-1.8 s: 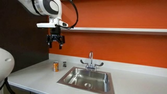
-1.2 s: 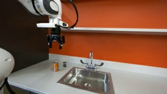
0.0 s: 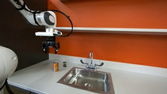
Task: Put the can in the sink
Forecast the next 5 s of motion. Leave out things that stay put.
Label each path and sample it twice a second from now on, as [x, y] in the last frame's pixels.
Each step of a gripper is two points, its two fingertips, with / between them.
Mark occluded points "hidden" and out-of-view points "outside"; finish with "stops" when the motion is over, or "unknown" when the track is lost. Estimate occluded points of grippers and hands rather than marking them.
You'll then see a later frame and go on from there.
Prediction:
gripper: [56, 54]/[47, 53] [58, 57]/[49, 57] [59, 62]/[51, 61] [60, 63]/[52, 63] [60, 65]/[52, 64] [60, 65]/[52, 65] [60, 65]/[52, 65] [61, 64]/[53, 64] stops

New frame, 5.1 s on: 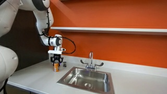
orange soda can: [57, 67] [56, 67] [56, 65] [56, 64] [59, 63] [65, 64] [70, 65] [74, 68] [75, 72] [76, 75] [77, 78]
gripper: [60, 66]/[54, 66] [59, 66]/[54, 66] [59, 64]/[54, 64] [58, 62]/[53, 62] [62, 62]/[57, 62] [67, 62]/[62, 62] [73, 64]/[68, 64] [77, 67]/[72, 66] [77, 71]/[72, 70] [78, 75]/[74, 73] [79, 77]/[75, 76]

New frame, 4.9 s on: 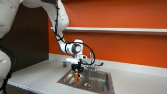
orange soda can: [77, 77] [76, 79] [75, 81] stops
gripper: [79, 77]/[75, 75] [79, 80]/[74, 78] [78, 81]/[73, 80] [78, 82]/[73, 80] [77, 83]/[73, 81] [78, 83]/[73, 81] [79, 81]/[73, 79] [80, 79]/[74, 77] [82, 75]/[75, 73] [81, 72]/[75, 70] [79, 71]/[72, 69]

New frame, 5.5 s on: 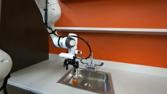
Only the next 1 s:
gripper: [75, 72]/[67, 70] [70, 73]/[62, 71] [69, 74]/[61, 71]

